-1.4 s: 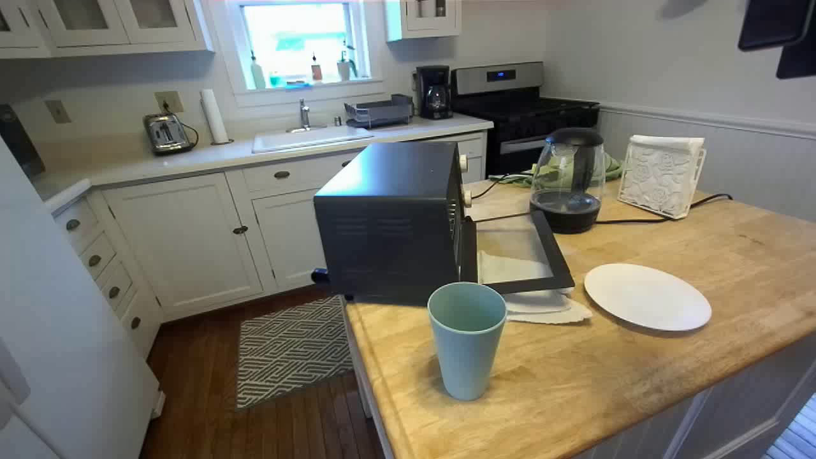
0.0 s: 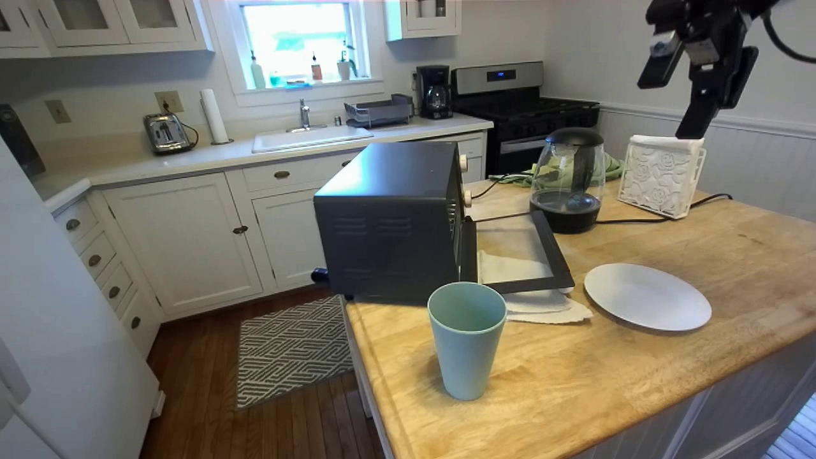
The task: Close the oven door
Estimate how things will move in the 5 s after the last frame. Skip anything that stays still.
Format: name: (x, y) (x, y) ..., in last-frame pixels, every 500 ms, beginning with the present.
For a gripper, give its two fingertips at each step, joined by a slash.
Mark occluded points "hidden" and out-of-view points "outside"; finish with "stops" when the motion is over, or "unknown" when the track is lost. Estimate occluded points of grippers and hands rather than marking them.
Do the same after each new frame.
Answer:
toaster oven door: (520, 252) (520, 252) (520, 252) (520, 252) (520, 252) (520, 252) (520, 252) (520, 248) (519, 243) (506, 228) (467, 213)
gripper: (689, 138)/(655, 91) (667, 174)/(644, 149) (663, 187)/(639, 171) (660, 197)/(634, 181) (632, 227)/(612, 216) (598, 248)/(594, 246) (565, 255)/(565, 255) (553, 255)/(553, 255) (552, 245)/(552, 245) (540, 214)/(539, 214) (509, 182)/(509, 182)

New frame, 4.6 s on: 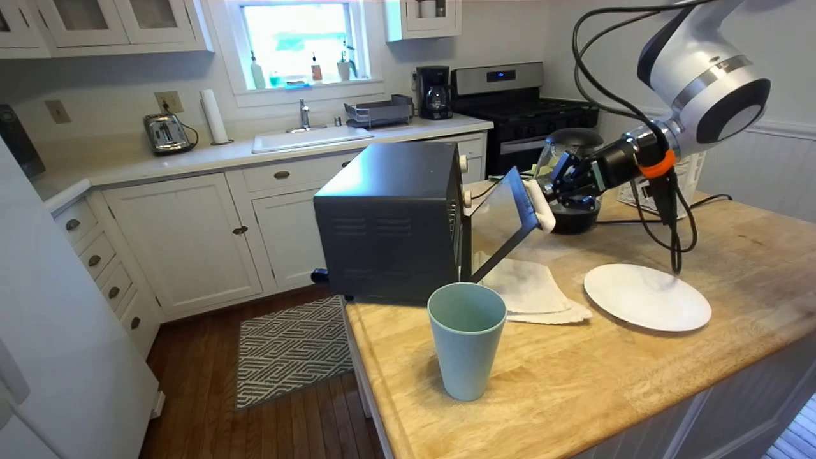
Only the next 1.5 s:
toaster oven door: (502, 224) (462, 212) stops
gripper: (535, 206)/(535, 205) (502, 180)/(502, 179) (496, 182)/(496, 181) (562, 143)/(551, 130)

